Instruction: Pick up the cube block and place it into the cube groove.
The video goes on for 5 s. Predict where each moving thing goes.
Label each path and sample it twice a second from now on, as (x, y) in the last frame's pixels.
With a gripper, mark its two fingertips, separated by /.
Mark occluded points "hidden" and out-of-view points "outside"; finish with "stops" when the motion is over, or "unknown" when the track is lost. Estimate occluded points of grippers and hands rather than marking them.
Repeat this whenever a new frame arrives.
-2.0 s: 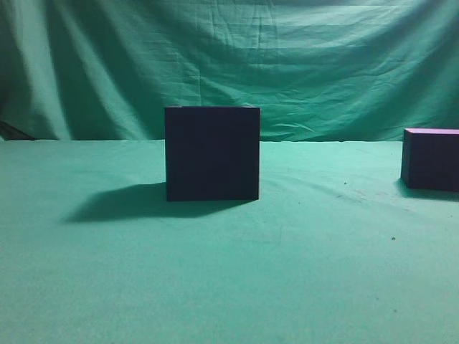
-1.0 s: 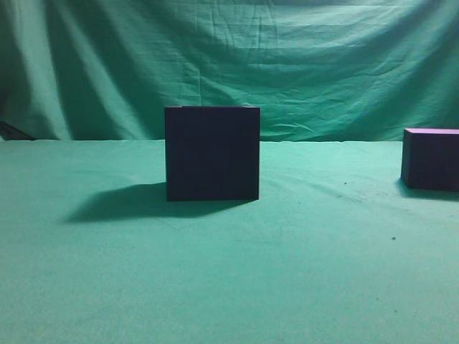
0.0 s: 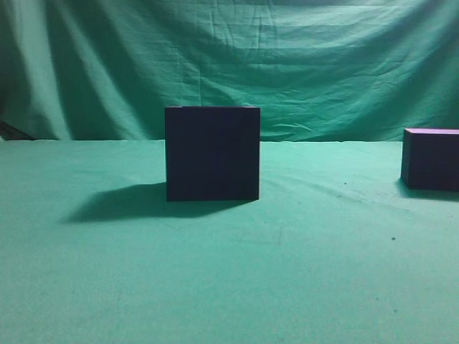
small purple cube block: (435, 159) (435, 159) (435, 159) (435, 159) (435, 159) (435, 159) (435, 159) (417, 93) (333, 71) (232, 60) (218, 70)
robot gripper: outside outside outside (414, 108)/(458, 110) (408, 123)/(458, 124) (402, 137)/(458, 139) (396, 152)/(458, 153) (384, 90)/(449, 90) (298, 66)/(367, 69) (194, 52)/(267, 59) (181, 63)/(252, 71)

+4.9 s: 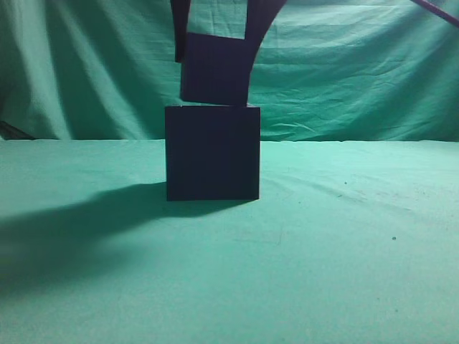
small purple cube block: (216, 70) (226, 73) (224, 73) (213, 80) (214, 95) hidden hidden hidden hidden hidden hidden
robot gripper: (179, 62)/(250, 70) (189, 66)/(258, 72) (188, 67)/(257, 72) (176, 75)/(247, 82) (172, 89)/(248, 94) (159, 78)/(252, 85) outside outside outside outside outside

